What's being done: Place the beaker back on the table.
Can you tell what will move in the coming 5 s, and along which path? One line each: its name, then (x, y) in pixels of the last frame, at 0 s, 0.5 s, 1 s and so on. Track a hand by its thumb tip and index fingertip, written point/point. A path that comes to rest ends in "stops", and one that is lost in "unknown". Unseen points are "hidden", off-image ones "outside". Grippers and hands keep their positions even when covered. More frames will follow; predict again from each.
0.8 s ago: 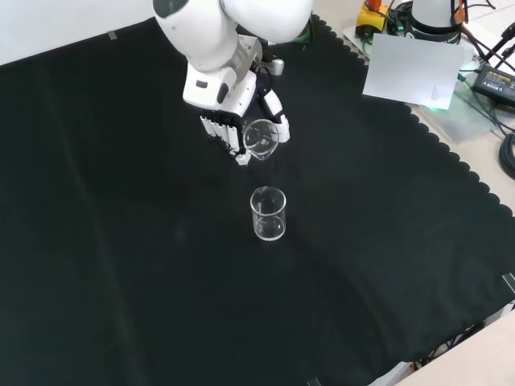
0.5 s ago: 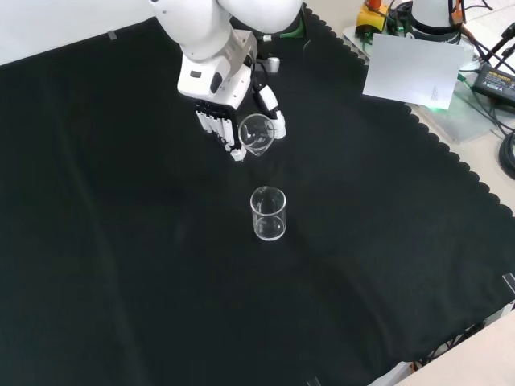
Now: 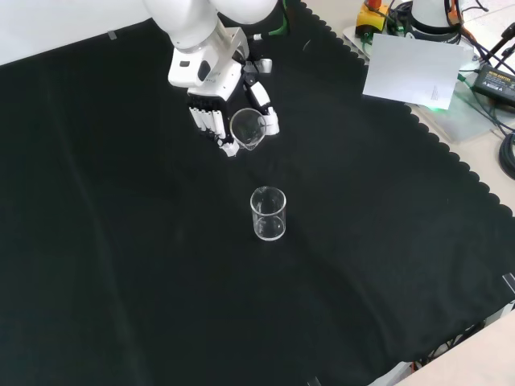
clear glass beaker: (248, 129) (245, 133) (248, 142) (250, 151) (249, 161) (246, 165) (243, 165) (240, 165) (238, 165) (235, 165) (233, 166)
white five-fingered robot hand: (272, 131)/(233, 153) (270, 134)/(231, 154) (272, 143)/(234, 161) (274, 152)/(236, 168) (273, 162)/(235, 177) (270, 165)/(231, 180) (266, 166)/(228, 180) (263, 167)/(225, 179) (261, 168)/(222, 179) (257, 166)/(217, 176) (254, 162)/(211, 172)

